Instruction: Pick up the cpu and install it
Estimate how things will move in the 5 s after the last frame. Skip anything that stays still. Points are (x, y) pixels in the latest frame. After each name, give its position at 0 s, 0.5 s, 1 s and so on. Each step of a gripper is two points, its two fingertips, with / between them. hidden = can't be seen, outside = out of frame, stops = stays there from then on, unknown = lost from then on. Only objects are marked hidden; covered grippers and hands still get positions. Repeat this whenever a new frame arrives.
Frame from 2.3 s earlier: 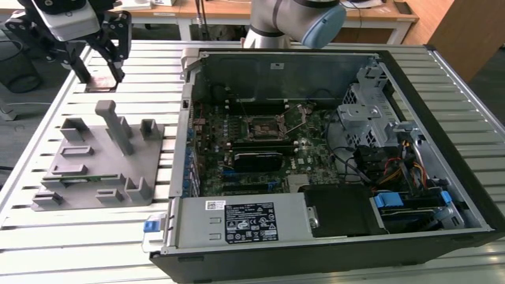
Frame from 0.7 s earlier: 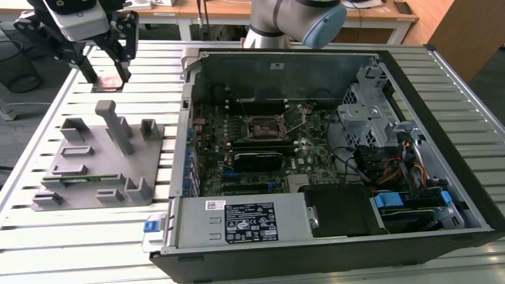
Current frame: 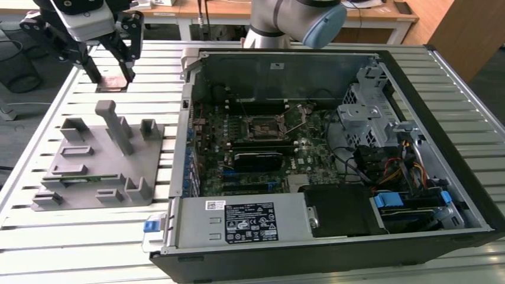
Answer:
square silver CPU: (112, 82) (115, 82) (118, 82) (122, 81) (125, 81) (129, 81) (133, 81) (137, 80) (140, 80) (144, 80) (147, 80)
gripper: (131, 85)/(102, 86) (134, 85)/(105, 86) (137, 85)/(108, 86) (140, 85)/(111, 86) (144, 85)/(116, 86) (148, 85)/(119, 86) (151, 85)/(123, 86) (155, 85)/(127, 86) (158, 85)/(130, 86) (161, 85)/(133, 86) (165, 85)/(137, 86)

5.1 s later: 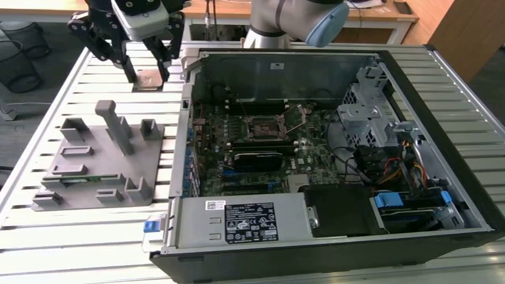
square silver CPU: (148, 80) (153, 80) (157, 79) (161, 78) (164, 78) (167, 77) (170, 76) (174, 76) (177, 76) (181, 75) (185, 75)
gripper: (166, 85)/(138, 86) (169, 84)/(142, 85) (173, 84)/(146, 85) (177, 83)/(150, 84) (181, 82)/(153, 83) (183, 82)/(156, 83) (186, 81)/(159, 82) (189, 81)/(162, 82) (193, 81)/(166, 82) (197, 80)/(170, 81) (200, 79)/(174, 80)

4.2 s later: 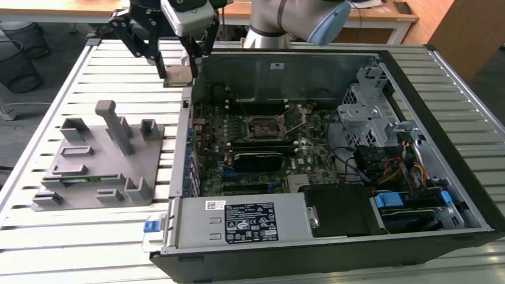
square silver CPU: (178, 76) (182, 75) (186, 75) (189, 74) (193, 74) (197, 73) (201, 72) (206, 72) (213, 71) (220, 71) (227, 70)
gripper: (194, 80)/(167, 81) (198, 80)/(171, 80) (202, 79)/(175, 80) (205, 78)/(179, 79) (208, 78)/(182, 79) (212, 78)/(185, 79) (215, 77)/(189, 78) (220, 76)/(194, 77) (226, 75)/(200, 76) (232, 75)/(207, 75) (240, 74)/(215, 75)

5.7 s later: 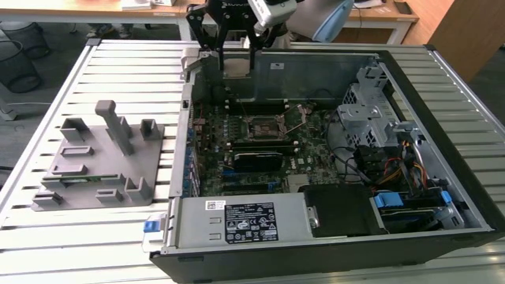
square silver CPU: (237, 68) (243, 67) (249, 66) (256, 65) (261, 65) (266, 64) (271, 63) (275, 62) stops
gripper: (248, 72)/(223, 73) (254, 71)/(230, 72) (261, 70)/(237, 71) (268, 70)/(244, 70) (274, 69)/(251, 69) (280, 67)/(256, 68) (284, 67)/(261, 68) stops

